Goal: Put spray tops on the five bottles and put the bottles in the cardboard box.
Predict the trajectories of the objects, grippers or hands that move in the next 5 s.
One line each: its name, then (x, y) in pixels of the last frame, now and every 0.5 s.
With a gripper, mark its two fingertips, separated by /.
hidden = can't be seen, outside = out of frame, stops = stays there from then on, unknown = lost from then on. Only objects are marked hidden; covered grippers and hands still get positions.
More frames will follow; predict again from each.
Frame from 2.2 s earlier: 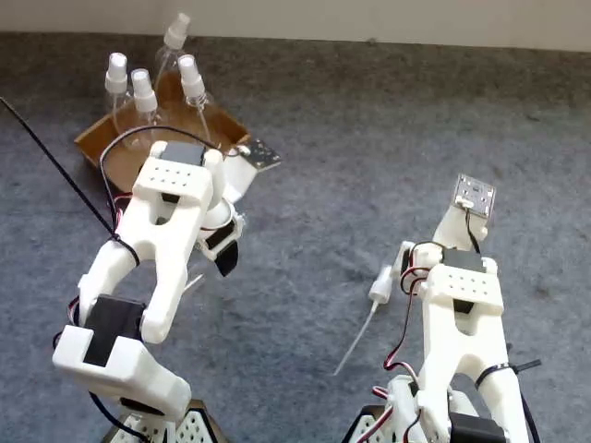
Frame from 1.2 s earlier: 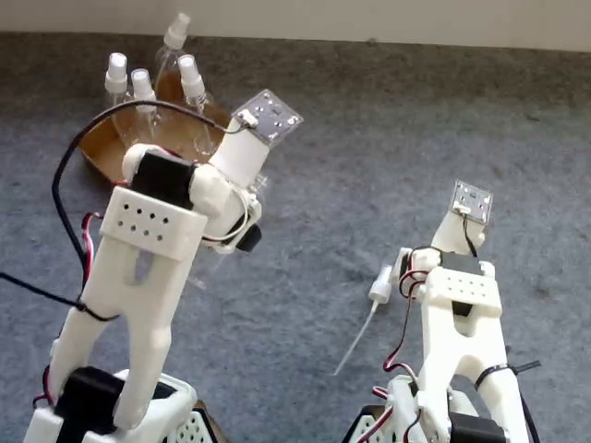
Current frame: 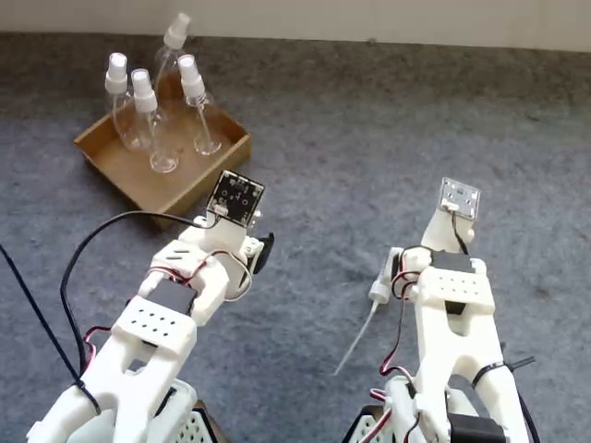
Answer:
clear plastic bottle: (230, 252) (230, 253) (230, 244) (229, 233) (227, 229) stops
white spray top with tube: (368, 312) (368, 312) (368, 312) (368, 312) (370, 312) (375, 313) (378, 313) (378, 313) (378, 313) (387, 318) (389, 309)
left gripper: (224, 211)/(272, 234) (224, 213)/(272, 235) (219, 213)/(269, 234) (210, 212)/(267, 222) (205, 210)/(267, 213) stops
right gripper: (398, 291)/(440, 297) (398, 291)/(440, 297) (398, 291)/(440, 297) (390, 290)/(432, 295) (378, 289)/(419, 292) (375, 292)/(413, 293) (375, 293)/(412, 295) (375, 293)/(412, 295) (375, 293)/(412, 295) (376, 300)/(408, 302) (379, 288)/(405, 290)

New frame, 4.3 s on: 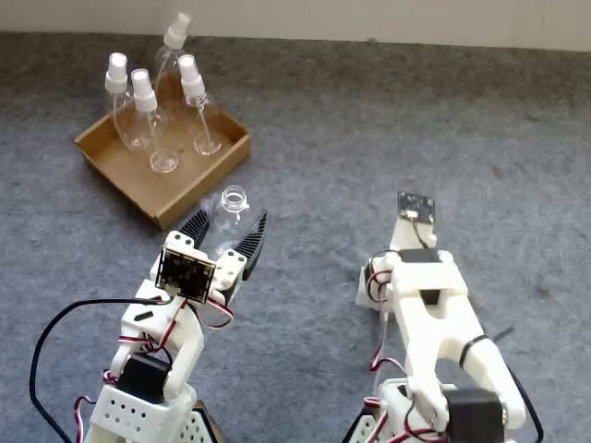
clear plastic bottle: (226, 228) (226, 228) (226, 228) (251, 249) (276, 271) (290, 285) (303, 302) stops
white spray top with tube: (385, 318) (389, 317) (389, 297) (385, 266) (380, 236) (357, 228) (370, 243) (356, 240) (354, 235) (346, 234) (356, 236)
left gripper: (204, 209)/(267, 212) (204, 209)/(267, 212) (204, 209)/(267, 212) (234, 230)/(291, 242) (264, 250)/(315, 271) (280, 262)/(329, 289) (292, 278)/(340, 310) stops
right gripper: (373, 302)/(410, 304) (380, 298)/(405, 300) (379, 273)/(404, 274) (373, 242)/(402, 243) (368, 210)/(399, 211) (343, 206)/(382, 203) (361, 221)/(407, 218) (346, 219)/(386, 216) (344, 212)/(385, 209) (335, 211)/(372, 207) (348, 211)/(391, 209)

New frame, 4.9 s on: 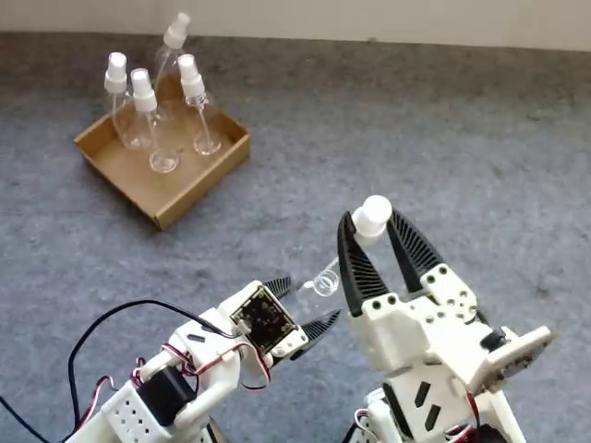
clear plastic bottle: (303, 302) (297, 295) (292, 289) (295, 292) (297, 295) (300, 298) (297, 294) (292, 289) (293, 286) (293, 284) (299, 286)
white spray top with tube: (356, 235) (356, 237) (356, 238) (352, 244) (347, 250) (339, 260) (328, 264) (319, 262) (314, 262) (315, 260) (318, 263)
left gripper: (292, 278)/(340, 310) (286, 272)/(335, 303) (281, 267)/(330, 295) (284, 269)/(333, 299) (286, 272)/(335, 302) (288, 273)/(337, 305) (285, 271)/(334, 301) (281, 267)/(330, 295) (280, 264)/(330, 292) stops
right gripper: (348, 211)/(391, 209) (349, 212)/(392, 209) (350, 212)/(392, 209) (345, 222)/(386, 218) (341, 231)/(379, 227) (332, 243)/(369, 241) (327, 253)/(368, 245) (336, 249)/(384, 230) (344, 246)/(384, 230) (377, 237)/(390, 234) (376, 230)/(382, 229)

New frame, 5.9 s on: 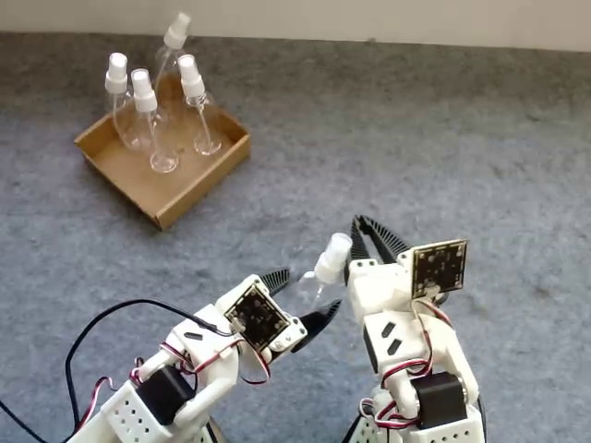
clear plastic bottle: (311, 292) (307, 288) (302, 284) (285, 265) (270, 248) (258, 233) (252, 224) (242, 214) (235, 208) (260, 225) (272, 231)
white spray top with tube: (326, 271) (322, 267) (316, 262) (299, 243) (284, 223) (267, 208) (258, 200) (241, 195) (228, 199) (255, 214) (260, 227)
left gripper: (291, 269)/(341, 299) (287, 266)/(337, 295) (282, 261)/(333, 290) (267, 244)/(320, 268) (251, 227)/(310, 244) (234, 211)/(299, 220) (226, 203)/(294, 208) (212, 192)/(286, 195) (204, 185)/(282, 188) (230, 198)/(309, 208) (241, 203)/(319, 216)
right gripper: (356, 217)/(361, 216) (354, 217)/(360, 216) (342, 224)/(348, 222) (334, 227)/(340, 226) (330, 233)/(336, 232) (324, 238)/(330, 237) (309, 235)/(314, 233) (281, 234)/(287, 231) (258, 246)/(263, 242) (247, 252)/(253, 248) (267, 236)/(273, 233)

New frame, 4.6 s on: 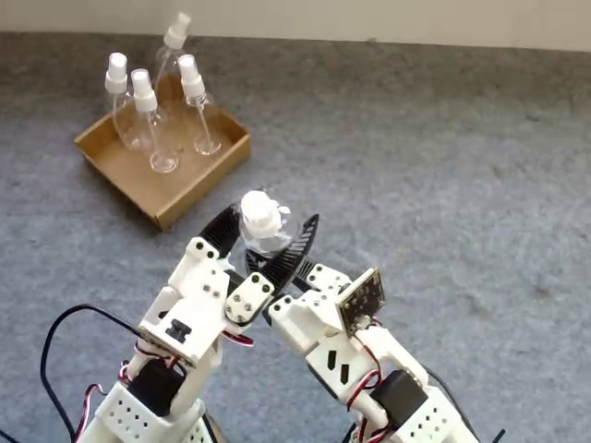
clear plastic bottle: (269, 231) (272, 231) (272, 226) (272, 226) (270, 226) (264, 221) (265, 224) (262, 222) (230, 211) (165, 192) (130, 190)
white spray top with tube: (264, 218) (259, 229) (255, 231) (255, 231) (258, 224) (252, 218) (257, 216) (252, 218) (219, 206) (156, 179) (119, 177)
left gripper: (239, 202)/(318, 214) (241, 203)/(319, 216) (241, 203)/(320, 217) (241, 203)/(320, 217) (237, 203)/(317, 215) (230, 199)/(310, 208) (231, 201)/(310, 210) (230, 202)/(306, 210) (199, 195)/(272, 195) (131, 182)/(199, 165) (93, 184)/(161, 157)
right gripper: (247, 252)/(252, 248) (272, 233)/(278, 229) (292, 221)/(297, 219) (292, 221)/(297, 219) (277, 231)/(283, 227) (252, 254)/(258, 250) (256, 252)/(262, 249) (278, 237)/(283, 234) (296, 224)/(302, 221) (299, 226)/(304, 224) (300, 243)/(306, 241)

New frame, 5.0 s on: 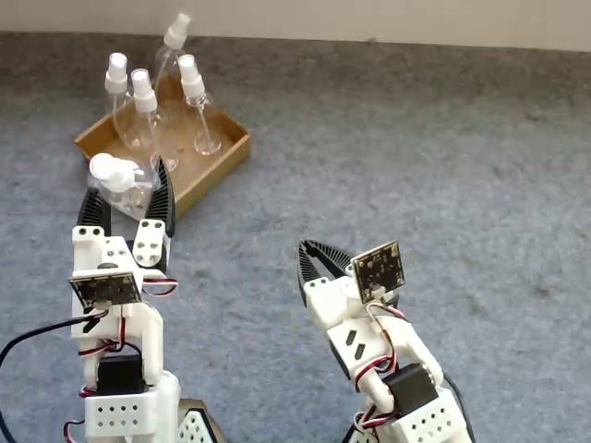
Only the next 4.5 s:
clear plastic bottle: (130, 190) (144, 213) (148, 222) (141, 210) (137, 184) (130, 160) (131, 161) (132, 160) (140, 168) (152, 172)
white spray top with tube: (119, 177) (139, 187) (147, 193) (140, 182) (138, 158) (122, 134) (116, 134) (116, 135) (127, 146) (145, 151)
left gripper: (93, 184)/(161, 157) (115, 206)/(175, 189) (115, 210)/(177, 200) (107, 200)/(171, 190) (106, 183)/(168, 178) (102, 167)/(158, 156) (103, 163)/(155, 145) (104, 157)/(154, 136) (115, 166)/(162, 148) (128, 168)/(173, 155)
right gripper: (300, 243)/(306, 241) (303, 242)/(308, 240) (315, 236)/(320, 234) stops

